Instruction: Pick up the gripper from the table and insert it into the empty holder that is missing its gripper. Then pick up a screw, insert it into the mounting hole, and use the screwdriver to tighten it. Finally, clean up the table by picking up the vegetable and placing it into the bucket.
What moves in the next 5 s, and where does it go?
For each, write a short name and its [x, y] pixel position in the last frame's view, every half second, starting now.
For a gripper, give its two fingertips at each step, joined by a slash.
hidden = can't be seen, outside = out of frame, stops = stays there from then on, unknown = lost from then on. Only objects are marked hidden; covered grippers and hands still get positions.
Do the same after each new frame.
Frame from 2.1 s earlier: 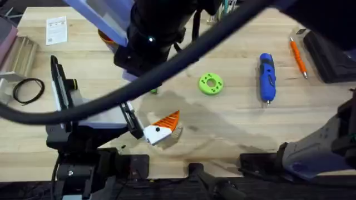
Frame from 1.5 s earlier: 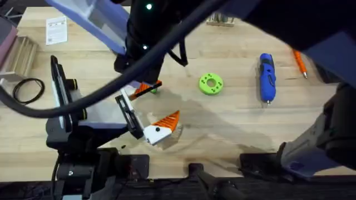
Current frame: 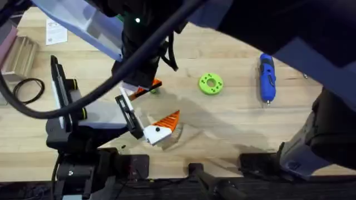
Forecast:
small black screw: hidden hidden hidden hidden [135, 87] [135, 87] [135, 87] [138, 91] [141, 97] [142, 100] [142, 101]
left gripper: [162, 83]/[179, 110] [162, 83]/[179, 110] [162, 84]/[179, 110] [162, 84]/[179, 111] [162, 84]/[179, 111] [162, 84]/[180, 111] [162, 84]/[180, 111] [165, 88]/[177, 107] [168, 94]/[172, 100] [169, 96]/[171, 98] [170, 96]/[171, 97]
right gripper: [134, 87]/[136, 84] [134, 87]/[136, 84] [134, 89]/[136, 85] [130, 100]/[139, 73] [132, 86]/[146, 53] [173, 65]/[188, 33] [231, 56]/[245, 26] [263, 53]/[284, 38] [274, 51]/[306, 55] [270, 53]/[299, 58] [260, 58]/[285, 62]

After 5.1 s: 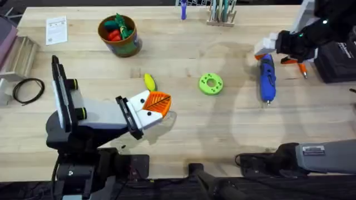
blue electric screwdriver: [268, 78] [268, 78] [267, 78] [267, 78] [266, 77] [266, 23] [244, 0] [222, 0] [203, 1] [175, 13] [151, 33]
right gripper: [257, 59]/[281, 63] [251, 67]/[278, 68] [254, 68]/[276, 69] [257, 69]/[275, 70] [260, 70]/[274, 71] [259, 6]/[276, 8] outside outside outside outside [138, 24]/[142, 4]

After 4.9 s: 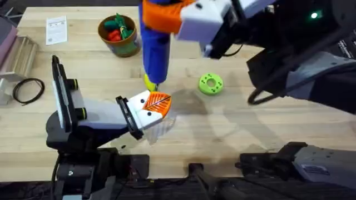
blue electric screwdriver: [157, 30] [129, 43] [121, 49] [121, 50] [120, 52] [119, 52] [118, 54] [117, 55] [117, 55] [111, 40] [123, 30]
right gripper: [143, 18]/[146, 0] [118, 50]/[122, 20] [112, 59]/[117, 27] [111, 60]/[116, 28] [112, 63]/[115, 31] [111, 64]/[114, 31] [109, 66]/[113, 33] [109, 67]/[113, 34] [109, 67]/[113, 34] [95, 44]/[101, 13] [104, 22]/[110, 0]

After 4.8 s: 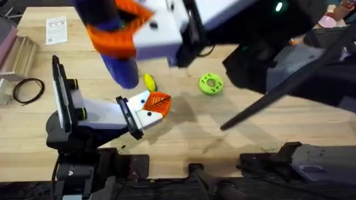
blue electric screwdriver: [107, 31] [146, 29] [234, 15] [248, 38] [262, 61] [257, 63] [255, 59] stops
small black screw: [143, 101] [143, 101] [143, 101] [143, 101] [143, 101] [143, 101] [142, 98] [135, 86] [132, 85] [128, 83] [116, 77]
left gripper: [170, 96]/[171, 97] [170, 96]/[171, 97] [170, 96]/[171, 97] [170, 96]/[171, 97] [170, 96]/[171, 97] [170, 96]/[171, 97] [168, 94]/[173, 100] [162, 84]/[179, 111] [159, 80]/[178, 107] [155, 77]/[175, 100] [143, 69]/[168, 87]
right gripper: [87, 31]/[95, 0] [128, 9]/[133, 0] [221, 1]/[228, 0] [234, 33]/[241, 26] [248, 66]/[254, 53] [245, 70]/[250, 56] [239, 71]/[249, 36] [228, 54]/[247, 21] [225, 56]/[253, 32] [247, 71]/[288, 47] [265, 81]/[298, 69]

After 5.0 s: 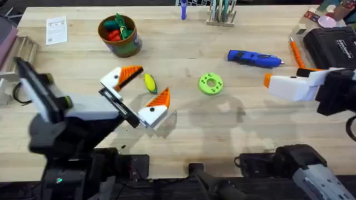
yellow toy corn: [150, 83] [150, 83] [150, 83] [150, 83] [150, 83] [150, 83] [150, 83] [150, 83] [127, 53] [108, 29] [111, 30]
left gripper: [143, 69]/[168, 87] [140, 63]/[162, 77] [137, 57]/[157, 67] [135, 57]/[154, 61] [135, 78]/[162, 72] [137, 91]/[161, 79] [142, 91]/[159, 83] [146, 88]/[156, 84] [123, 57]/[133, 52] [105, 32]/[116, 27] [105, 32]/[119, 28]

